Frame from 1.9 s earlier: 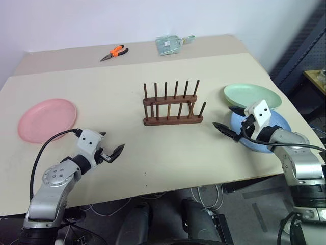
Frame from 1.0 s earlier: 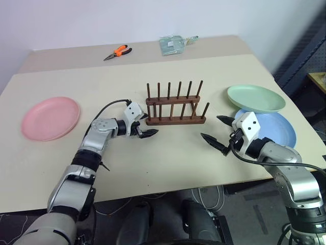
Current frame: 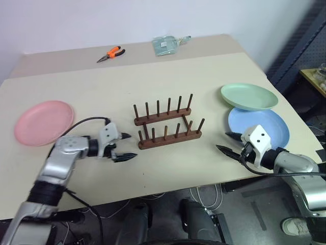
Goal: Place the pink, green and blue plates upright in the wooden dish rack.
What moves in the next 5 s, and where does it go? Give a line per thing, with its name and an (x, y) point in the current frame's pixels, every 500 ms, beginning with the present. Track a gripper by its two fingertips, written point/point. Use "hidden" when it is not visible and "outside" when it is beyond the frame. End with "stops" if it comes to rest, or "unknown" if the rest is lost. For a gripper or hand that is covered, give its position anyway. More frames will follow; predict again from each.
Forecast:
wooden dish rack: (168, 125) (173, 121) (170, 109) stops
pink plate: (44, 123) (53, 119) (50, 121) (50, 120) (62, 108) (149, 54) (183, 49) (196, 53) (206, 62) (198, 91) (196, 90)
green plate: (249, 96) (256, 100) (252, 99) (254, 100) (254, 100) (252, 98) stops
blue plate: (259, 130) (265, 132) (262, 130) (263, 132) (263, 132) (261, 131) stops
left gripper: (131, 136)/(138, 154) (153, 146)/(159, 154) (129, 127)/(136, 131) (44, 133)/(48, 131) (43, 127)/(45, 124) (117, 67)/(119, 65) (144, 71)/(148, 73) (150, 95)/(158, 103) (157, 115)/(169, 128) (159, 118)/(170, 131) (160, 120)/(171, 134)
right gripper: (215, 145)/(225, 133) (194, 144)/(196, 142) (189, 131)/(191, 126) (174, 141)/(181, 126) (173, 138)/(184, 118) (164, 108)/(171, 82) (175, 87)/(178, 72) (191, 73)/(195, 67) (203, 66)/(208, 66) (195, 84)/(208, 82) (244, 113)/(257, 99)

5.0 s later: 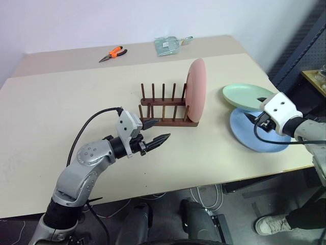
green plate: (251, 97) (259, 89) (214, 50) (179, 68) (176, 92) (174, 90) (173, 90) (169, 89) (169, 89) (169, 89) (171, 89)
blue plate: (260, 130) (262, 130) (262, 130) (262, 129) (263, 129) (264, 130) (264, 126) (249, 87) (178, 35) (153, 71) (146, 86)
left gripper: (160, 120)/(171, 134) (163, 120)/(174, 134) (136, 123)/(148, 134) (133, 130)/(145, 139) (137, 130)/(148, 140) (142, 130)/(153, 140) (153, 130)/(164, 142) (152, 130)/(162, 142) (128, 132)/(140, 141) (126, 135)/(138, 144) (129, 136)/(141, 145)
right gripper: (244, 113)/(257, 99) (252, 108)/(250, 105) (215, 62)/(218, 62) (176, 73)/(179, 73) (170, 80)/(183, 79) (219, 48)/(241, 34) (233, 99)/(243, 92) (235, 85)/(239, 82) (200, 10)/(206, 8) (154, 47)/(158, 46) (146, 48)/(150, 46)

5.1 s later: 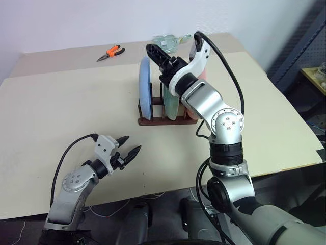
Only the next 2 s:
green plate: (172, 89) (186, 90) (184, 89) (184, 89) (173, 89)
left gripper: (129, 136)/(142, 145) (130, 135)/(142, 144) (137, 136)/(148, 147) (151, 137)/(162, 149) (155, 137)/(166, 150)
right gripper: (146, 46)/(151, 44) (201, 2)/(222, 0) (201, 118)/(203, 115) (188, 117)/(190, 115) (179, 108)/(181, 106)

